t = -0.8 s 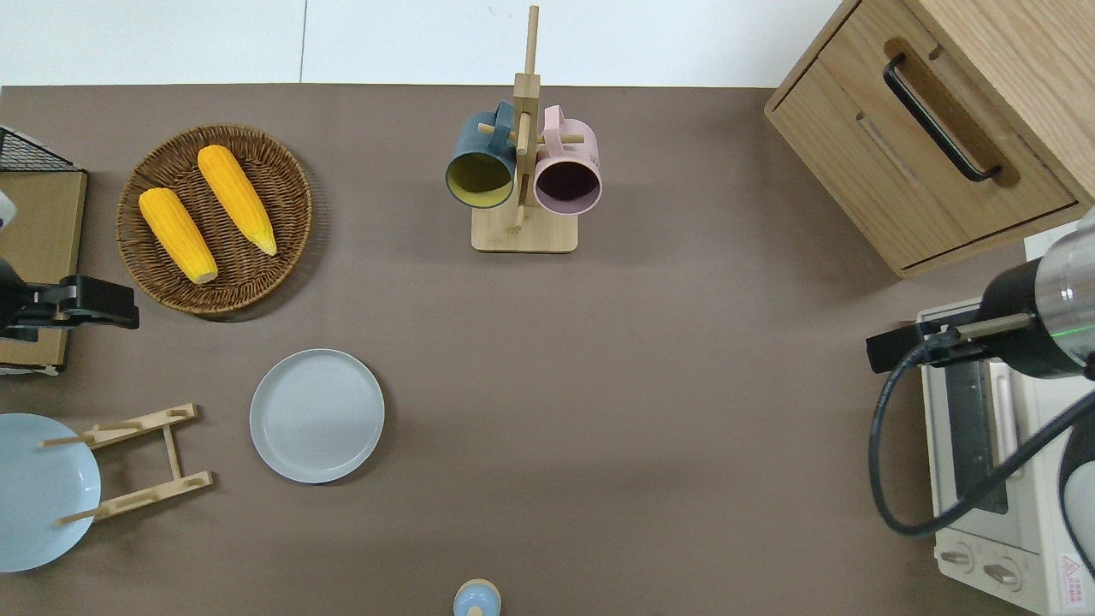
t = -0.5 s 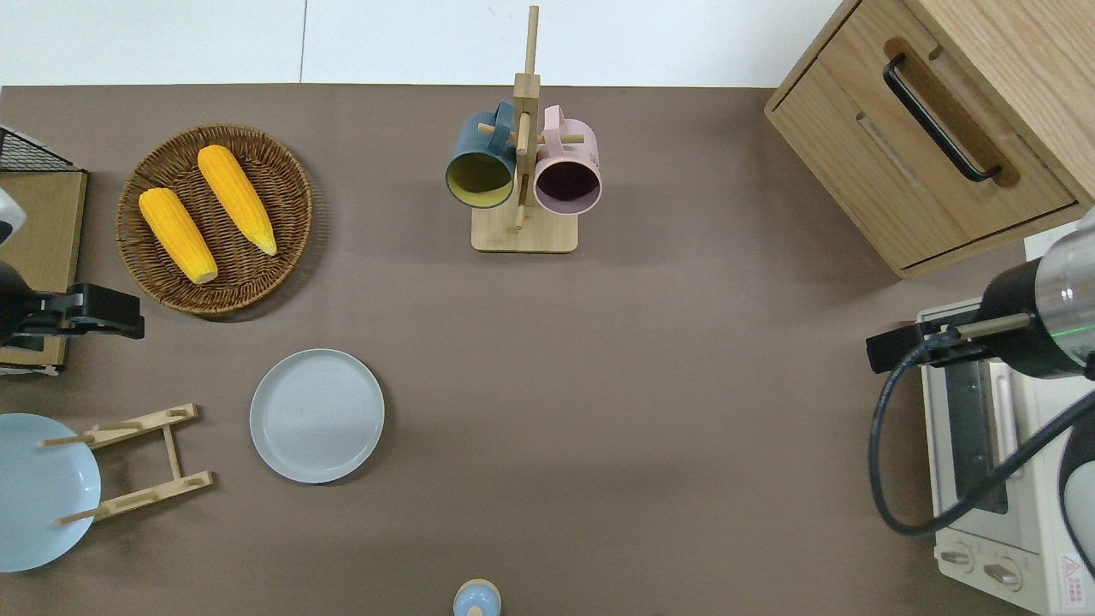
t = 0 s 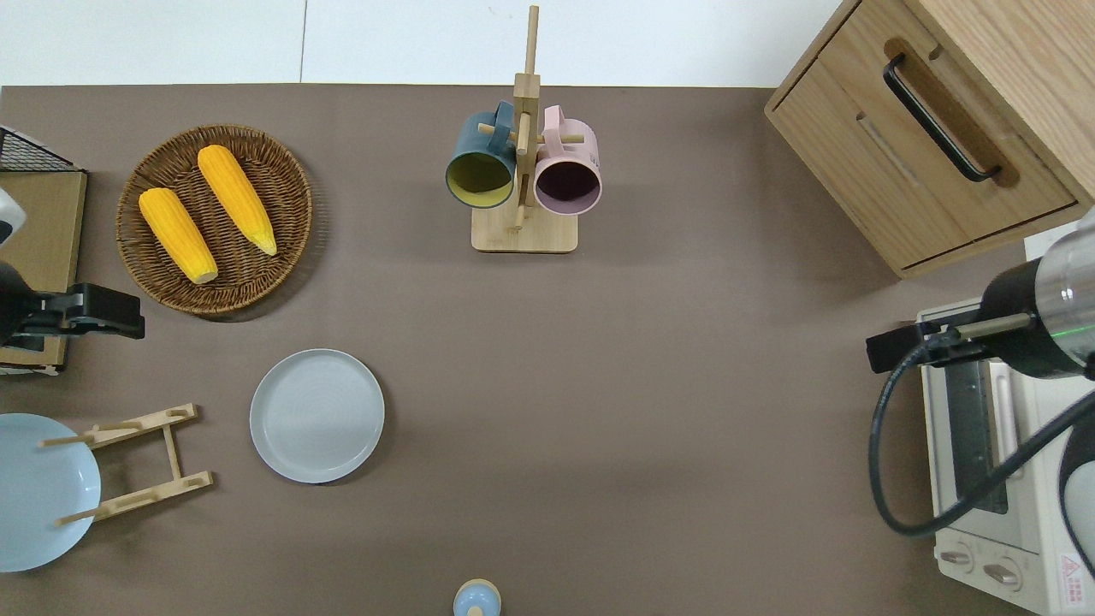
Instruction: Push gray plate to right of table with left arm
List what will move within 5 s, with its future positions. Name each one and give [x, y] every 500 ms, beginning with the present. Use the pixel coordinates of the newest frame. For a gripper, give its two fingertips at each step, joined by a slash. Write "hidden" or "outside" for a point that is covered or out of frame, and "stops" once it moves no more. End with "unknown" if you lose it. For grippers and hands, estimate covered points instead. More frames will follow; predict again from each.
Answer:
gray plate: [317, 416] [317, 416] [317, 416] [317, 416] [317, 416] [317, 416] [317, 416] [315, 415] [310, 414] [316, 413] [358, 406]
left gripper: [142, 329]/[139, 306] [142, 329]/[139, 306] [161, 352]/[159, 330] [193, 382]/[193, 363] [231, 406]/[231, 390] [266, 425]/[266, 411] [286, 428]/[286, 414] [283, 426]/[282, 412] [272, 426]/[270, 411] [280, 425]/[278, 409] [327, 418]/[325, 403]

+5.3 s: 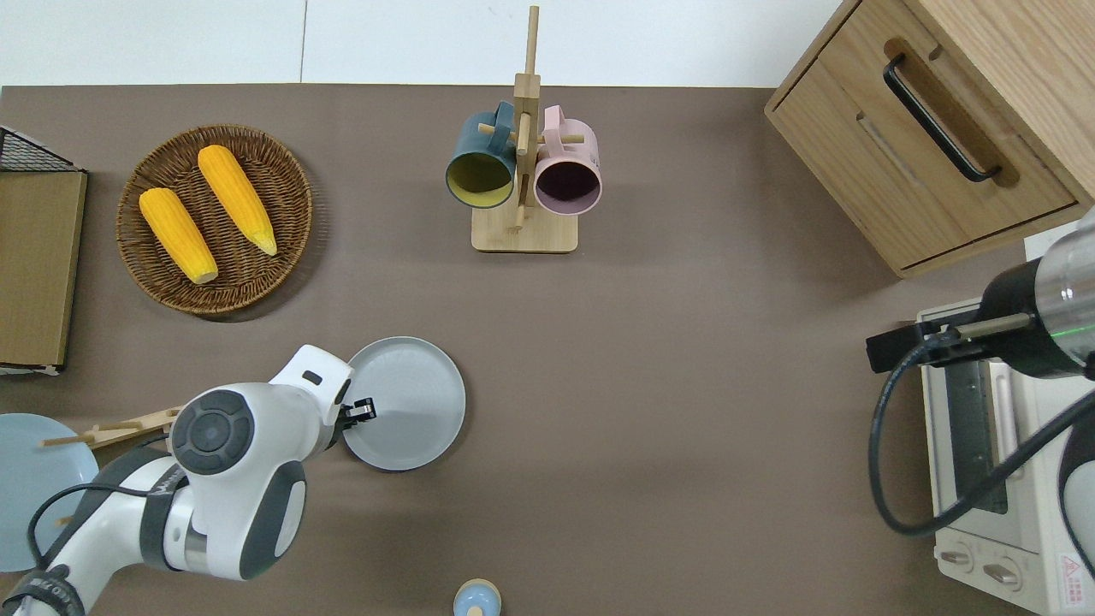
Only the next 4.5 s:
gray plate: [402, 402] [471, 397] [521, 396] [554, 397] [582, 400] [610, 403] stops
left gripper: [375, 414]/[371, 400] [453, 411]/[448, 397] [508, 411]/[503, 397] [541, 412]/[536, 398] [567, 414]/[562, 400] [594, 415]/[588, 402] [530, 398]/[524, 380] [444, 375]/[438, 353] [358, 352]/[353, 329] [270, 329]/[269, 305]

